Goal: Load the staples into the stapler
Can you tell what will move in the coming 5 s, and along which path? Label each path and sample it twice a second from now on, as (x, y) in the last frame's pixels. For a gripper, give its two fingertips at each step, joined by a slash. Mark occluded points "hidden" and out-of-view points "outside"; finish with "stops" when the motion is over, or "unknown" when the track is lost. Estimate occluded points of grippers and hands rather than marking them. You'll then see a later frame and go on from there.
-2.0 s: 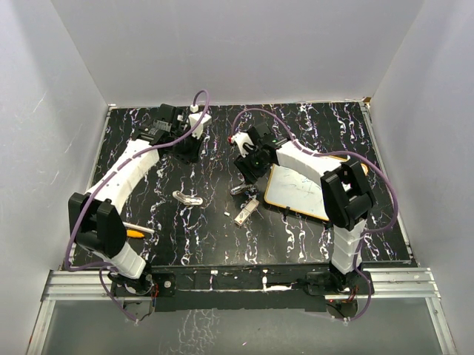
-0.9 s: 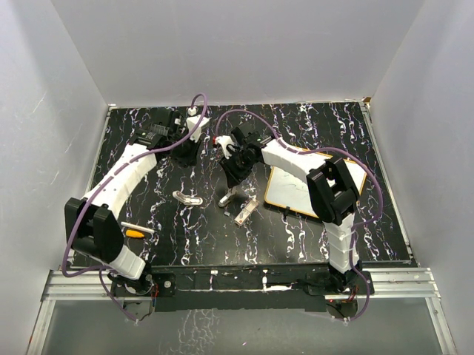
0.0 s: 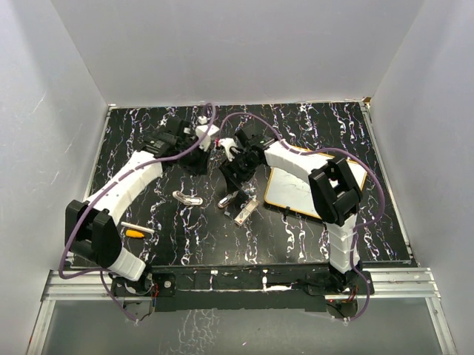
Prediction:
robot's left gripper: (206, 171)/(208, 173) (221, 192)/(223, 194) (224, 194)/(226, 196) (225, 194)/(228, 196) stops
robot's right gripper: (229, 191)/(238, 182) (254, 158)/(263, 147) (264, 164)/(274, 153) (267, 161)/(276, 150) (267, 163)/(276, 152) stops

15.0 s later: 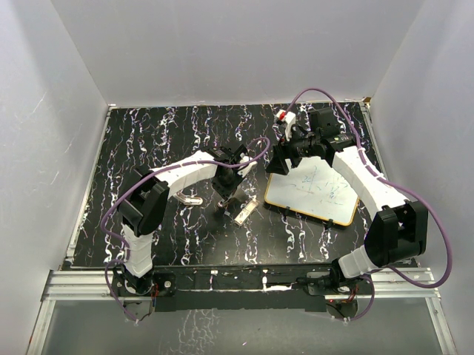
robot's left gripper: (225, 197)/(226, 199) (224, 197)/(226, 199) (224, 199)/(226, 200) (224, 199)/(226, 201) (223, 198)/(227, 202) (223, 195)/(231, 202) (218, 188)/(226, 194) (214, 190)/(221, 196) (215, 193)/(222, 199) (216, 196)/(223, 202) (216, 197)/(223, 202)

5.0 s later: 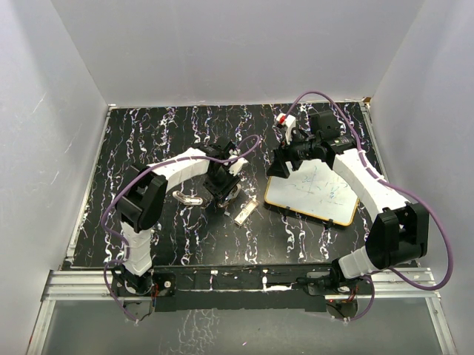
short staple strip: (227, 214) (227, 214) (227, 214) hidden hidden hidden hidden hidden hidden (239, 147) (235, 144)
robot's left gripper: (216, 197)/(223, 202) (218, 193)/(225, 199) (195, 167)/(204, 172) (162, 155)/(181, 161) (152, 151)/(176, 157) (152, 152)/(177, 157) (153, 152)/(177, 158) (153, 152)/(178, 158) (155, 151)/(180, 157) (187, 135)/(203, 142) (217, 125)/(219, 130)
robot's right gripper: (267, 172)/(275, 161) (267, 173)/(276, 160) (241, 201)/(244, 185) (224, 225)/(228, 209) (224, 220)/(229, 206) (225, 219)/(229, 210) (227, 216)/(229, 211) (227, 215)/(228, 212) (227, 205)/(228, 203) (239, 150)/(240, 148) (235, 140)/(235, 139)

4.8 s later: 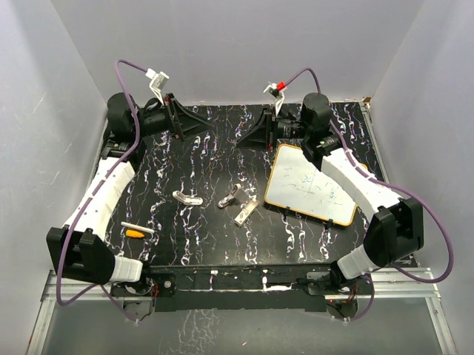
short staple strip: (236, 144) (232, 142) (231, 142) (230, 142) (230, 142) (229, 143) (229, 143) (229, 143) (229, 143) (228, 142) (227, 139)
robot's left gripper: (209, 121)/(214, 126) (227, 132)/(227, 136) (230, 136)/(230, 138) (230, 137)/(230, 139) (230, 137)/(231, 139) (230, 138)/(231, 139) (230, 139)/(231, 140) (230, 138)/(231, 139) (230, 138)/(231, 139) (230, 138)/(231, 138) (224, 135)/(225, 136)

